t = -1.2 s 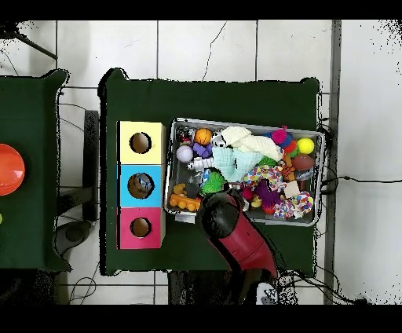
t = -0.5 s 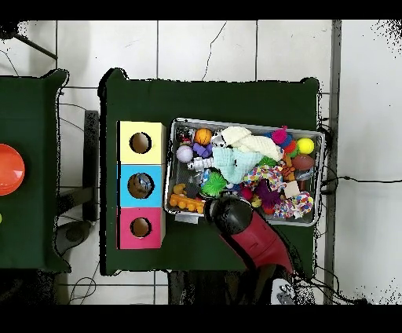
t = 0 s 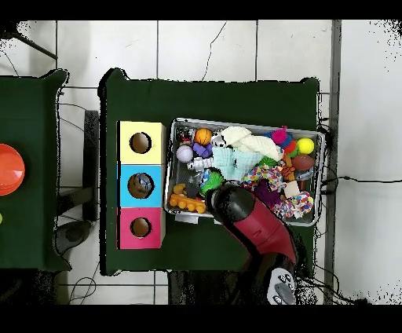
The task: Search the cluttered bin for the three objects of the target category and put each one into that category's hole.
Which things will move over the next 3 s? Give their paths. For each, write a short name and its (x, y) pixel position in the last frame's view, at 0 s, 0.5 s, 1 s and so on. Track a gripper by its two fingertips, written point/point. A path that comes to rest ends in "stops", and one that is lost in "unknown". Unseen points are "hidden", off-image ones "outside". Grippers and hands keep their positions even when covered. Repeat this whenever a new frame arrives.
gripper: (234, 187)/(236, 200) (223, 180)/(225, 193) (201, 177)/(203, 190) (202, 176)/(203, 189) (209, 177)/(209, 190) (209, 181)/(209, 193) (210, 174)/(210, 186)

